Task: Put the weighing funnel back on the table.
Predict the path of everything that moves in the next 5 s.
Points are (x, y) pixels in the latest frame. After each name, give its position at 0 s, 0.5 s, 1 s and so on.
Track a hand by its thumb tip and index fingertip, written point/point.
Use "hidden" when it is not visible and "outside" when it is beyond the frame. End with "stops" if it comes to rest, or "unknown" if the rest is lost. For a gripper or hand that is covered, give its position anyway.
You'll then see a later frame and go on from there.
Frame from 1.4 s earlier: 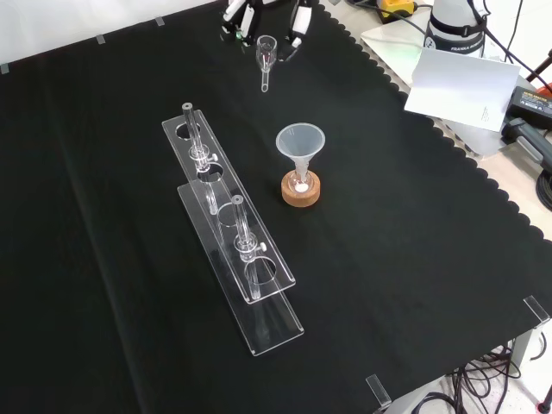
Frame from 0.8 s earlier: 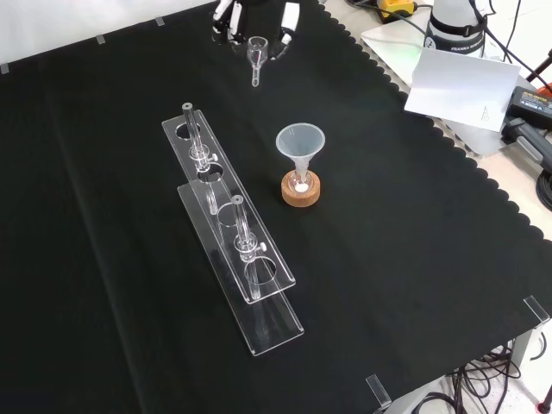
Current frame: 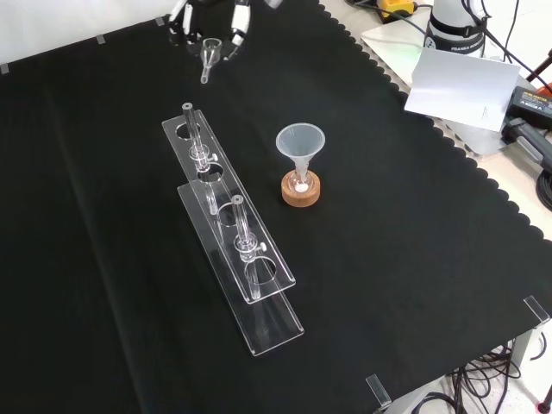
glass weighing funnel: (210, 56) (186, 67) (171, 86) (170, 104) (172, 122) (173, 141) (172, 141) (172, 141) (173, 143) stops
robot hand: (225, 57)/(194, 50) (201, 68)/(171, 63) (186, 87)/(157, 81) (185, 103)/(156, 99) (187, 119)/(157, 118) (189, 135)/(159, 136) stops

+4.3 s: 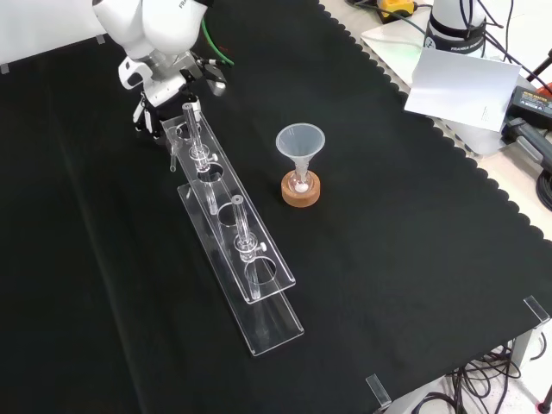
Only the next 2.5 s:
robot hand: (189, 137)/(160, 141) (189, 136)/(158, 140) (189, 136)/(156, 140) (189, 128)/(149, 130) (188, 118)/(141, 118) (198, 99)/(150, 94)

